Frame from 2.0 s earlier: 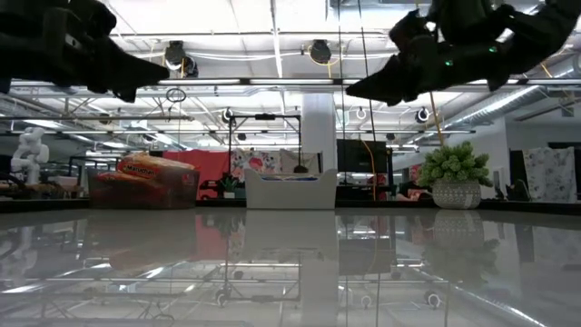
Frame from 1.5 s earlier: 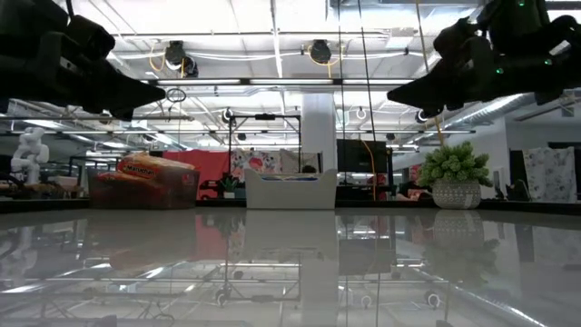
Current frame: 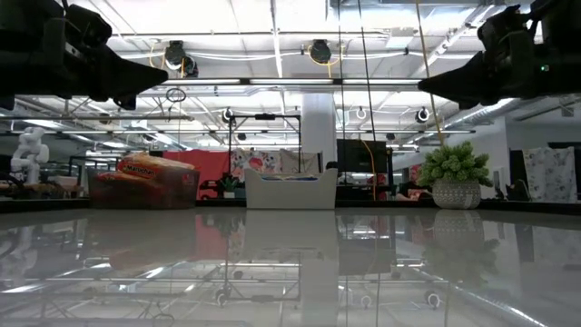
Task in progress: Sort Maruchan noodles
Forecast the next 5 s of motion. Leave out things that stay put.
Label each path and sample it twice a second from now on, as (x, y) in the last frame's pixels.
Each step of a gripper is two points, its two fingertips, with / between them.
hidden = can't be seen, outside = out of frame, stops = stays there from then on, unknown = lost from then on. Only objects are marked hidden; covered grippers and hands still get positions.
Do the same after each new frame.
robot's left gripper: (167, 74)/(167, 74) (167, 75)/(167, 74) (167, 77)/(167, 77) (167, 77)/(167, 77) (167, 77)/(167, 77) (167, 83)/(167, 83) (160, 76)/(160, 76) (151, 89)/(151, 89) (139, 87)/(139, 87) (129, 82)/(129, 82) (128, 81)/(128, 81)
robot's right gripper: (418, 80)/(418, 80) (442, 59)/(442, 59) (450, 54)/(450, 54) (454, 54)/(454, 54) (452, 69)/(452, 69) (453, 84)/(453, 84) stops

